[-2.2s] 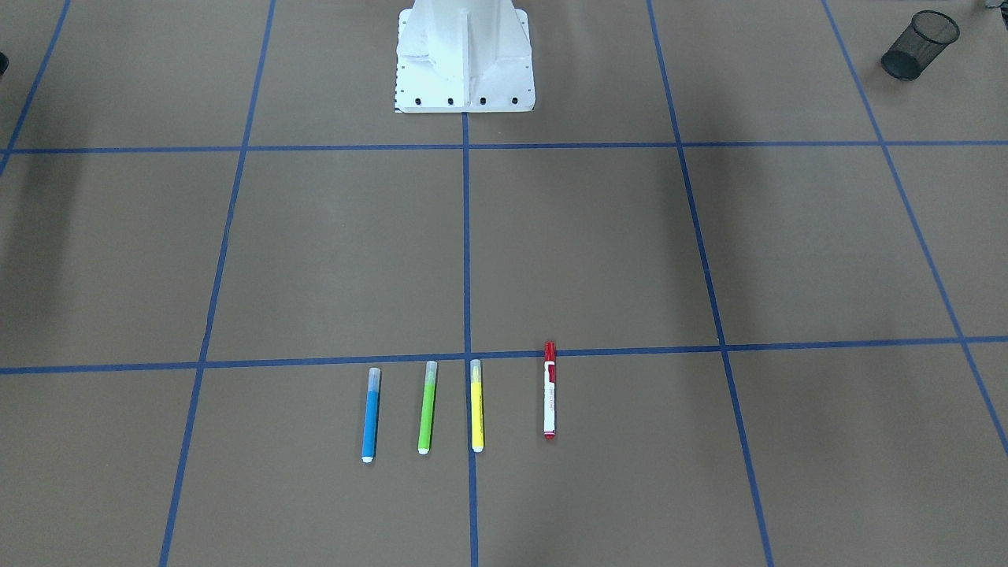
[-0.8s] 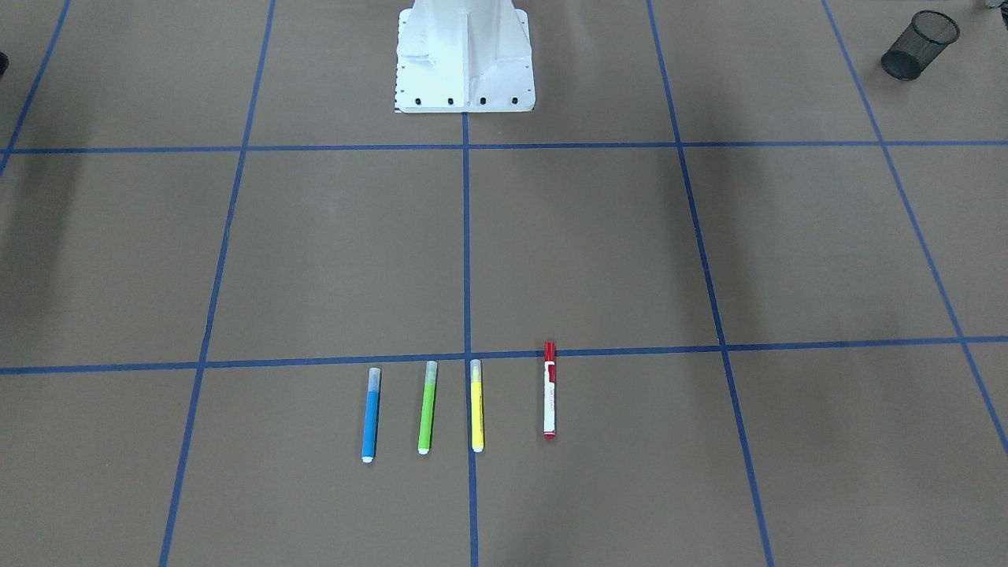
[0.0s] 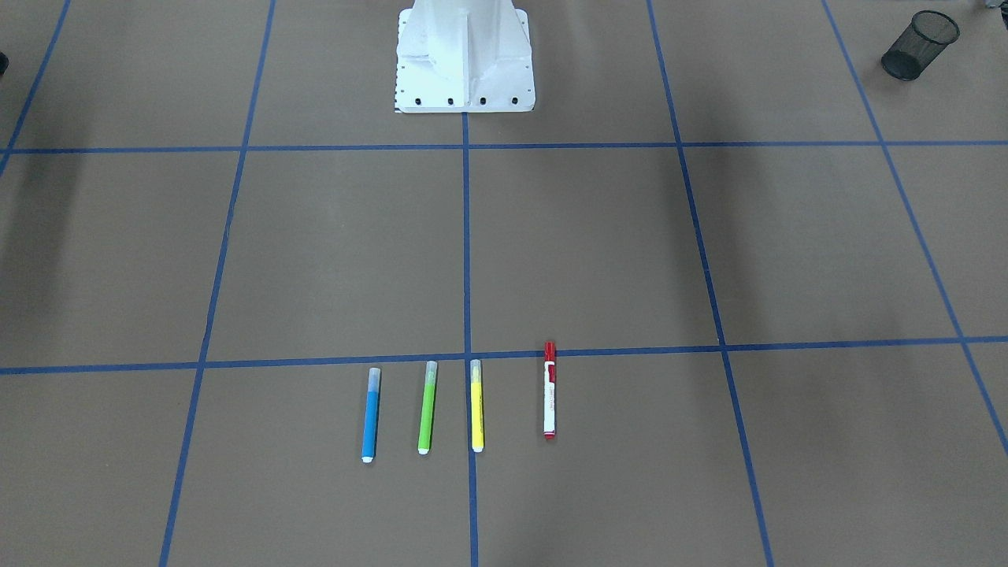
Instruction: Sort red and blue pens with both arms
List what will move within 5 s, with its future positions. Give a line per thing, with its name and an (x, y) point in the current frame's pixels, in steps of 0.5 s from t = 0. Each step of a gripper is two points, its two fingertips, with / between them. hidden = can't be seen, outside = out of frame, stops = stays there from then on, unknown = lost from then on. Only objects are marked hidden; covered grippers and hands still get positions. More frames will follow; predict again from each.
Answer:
red and white pen: (550, 389) (550, 389) (550, 389) (550, 389) (550, 389) (550, 389) (550, 389) (550, 389) (550, 389) (551, 390) (569, 401)
robot's left gripper: outside outside outside (954, 284)/(882, 280) (792, 332)/(721, 333) (657, 365)/(593, 369) (601, 368)/(540, 371) (579, 370)/(527, 372) (568, 365)/(524, 365) (559, 365)/(530, 365) (550, 367)/(540, 367)
robot's right gripper: outside outside outside outside outside (28, 276)/outside (178, 306)/(103, 304) (205, 329)/(131, 327) (210, 333)/(136, 330) stops

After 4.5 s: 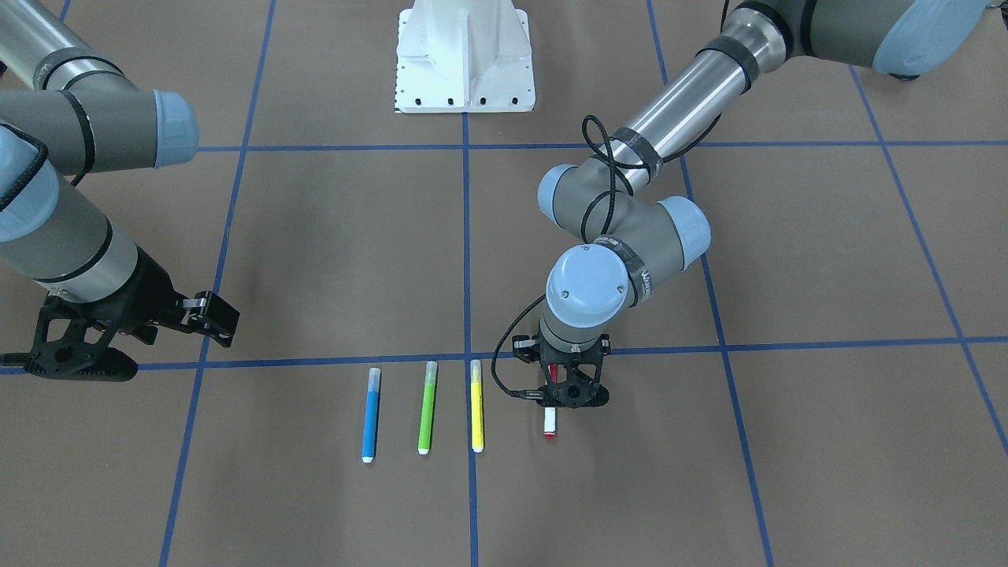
red and white pen: (550, 389) (567, 400) (586, 411) (623, 415) (659, 419) (688, 423) (691, 424) (695, 426) (699, 427) stops
robot's left gripper: (561, 365)/(529, 365) (549, 366)/(539, 366) (577, 383)/(567, 384) (630, 400)/(619, 402) (666, 388)/(655, 390) (671, 386)/(660, 388) (673, 387)/(662, 389) (680, 390)/(669, 392) (682, 391)/(671, 392) stops
robot's right gripper: (211, 333)/(137, 330) (212, 333)/(138, 330) (263, 351)/(188, 349) (328, 383)/(259, 383) (359, 378)/(296, 381) (377, 385)/(321, 389) (374, 385)/(329, 387) (369, 385)/(337, 387) stops

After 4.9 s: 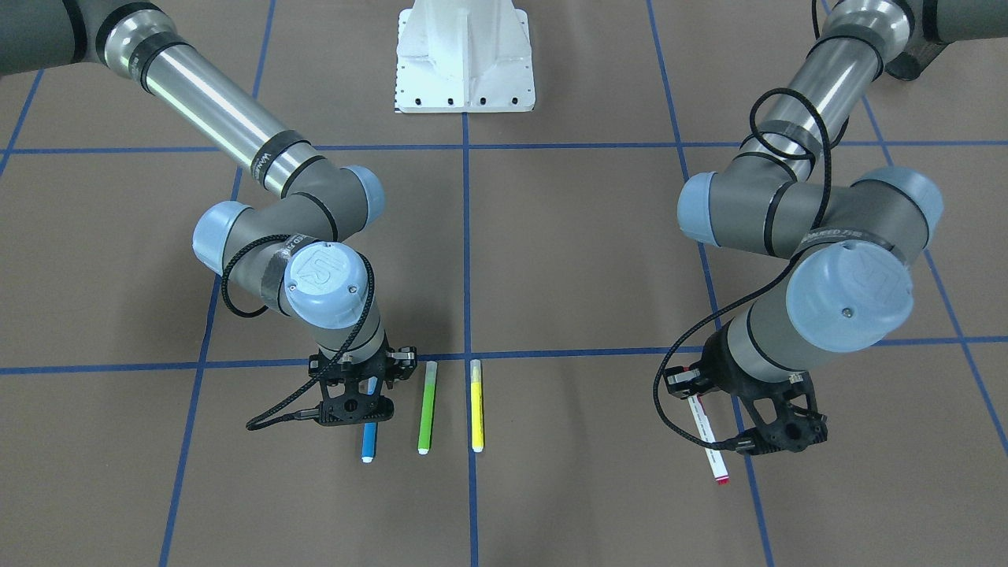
red and white pen: (704, 430) (705, 431) (705, 431) (708, 432) (714, 434) (776, 422) (866, 386) (961, 341) (975, 310) (990, 280) (1004, 249)
blue pen: (370, 414) (370, 414) (370, 414) (370, 416) (370, 420) (292, 409) (155, 383) (3, 353) hidden hidden hidden
robot's left gripper: (687, 393)/(676, 395) (688, 393)/(677, 395) (688, 394)/(677, 395) (689, 394)/(678, 396) (693, 396)/(682, 398) (749, 390)/(737, 392) (840, 363)/(828, 363) (949, 309)/(935, 308) (995, 259)/(981, 258) (997, 242)/(983, 242) (996, 236)/(982, 236)
robot's right gripper: (376, 382)/(344, 385) (376, 381)/(344, 384) (374, 382)/(342, 384) (365, 383)/(351, 384) (363, 385)/(352, 386) (297, 373)/(284, 375) (139, 344)/(123, 346) outside outside outside outside

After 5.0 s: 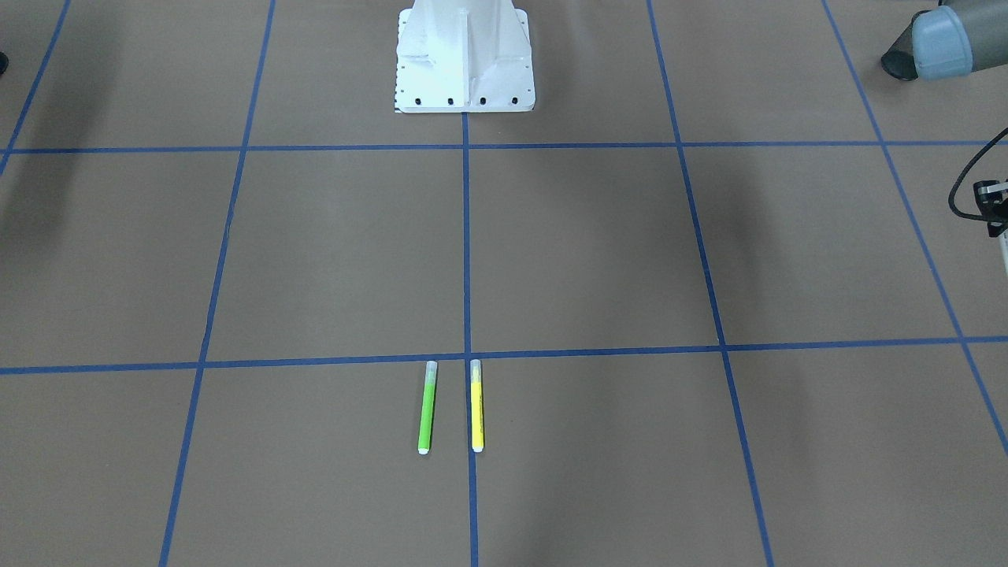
red and white pen: (1005, 247) (1004, 241) (1003, 234) (1002, 227) (1002, 223) (1002, 218) (1002, 214) stops
robot's left gripper: (996, 236)/(982, 236) (995, 229)/(981, 229) (995, 225)/(981, 224) (995, 219)/(981, 218) (995, 212)/(981, 212) (995, 211)/(980, 210) (995, 208)/(980, 207) stops

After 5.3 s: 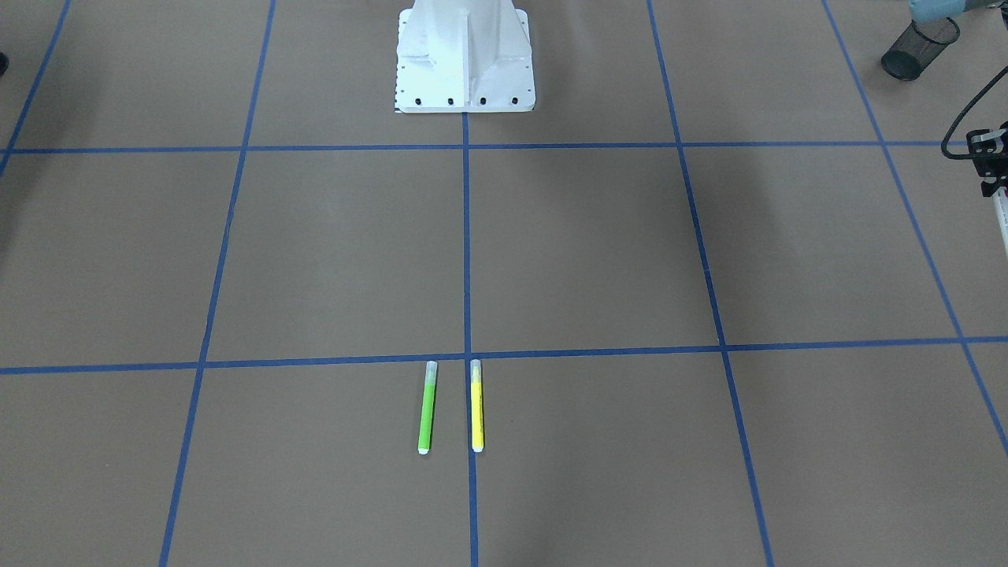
red and white pen: (1000, 206) (1002, 172) (1004, 137) (1003, 81) (996, 33) (973, 15) (956, 4) (950, 2) (932, 17) (917, 32) (918, 32)
robot's left gripper: (991, 197)/(977, 197) (993, 192)/(980, 192) (998, 145)/(987, 146) (983, 77)/(974, 81) (967, 27)/(961, 32) outside/(938, 0) outside outside outside outside/(914, 2) (958, 9)/(937, 31)

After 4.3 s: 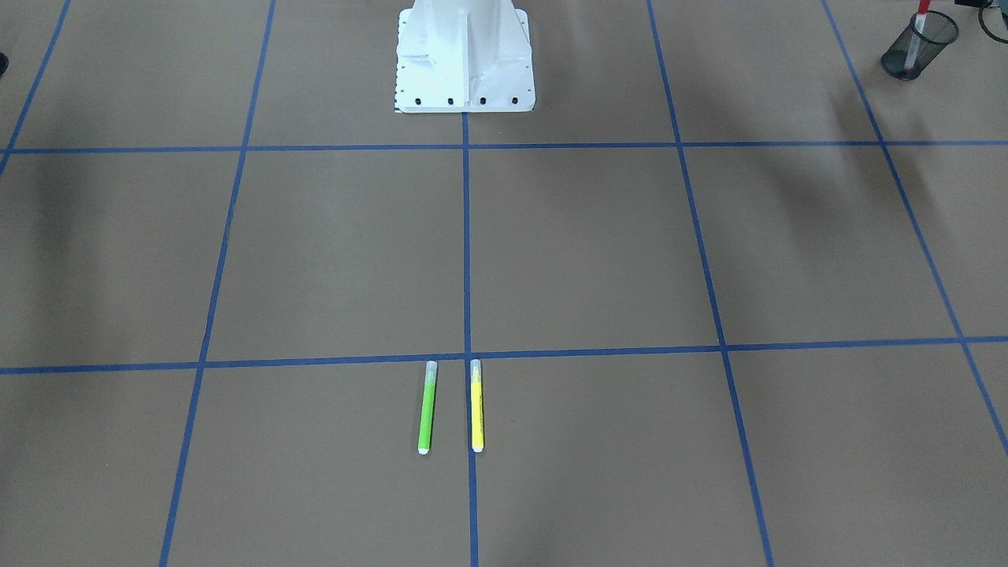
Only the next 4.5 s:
robot's left gripper: outside outside/(925, 17) (997, 51)/(971, 68) outside outside outside outside outside outside outside

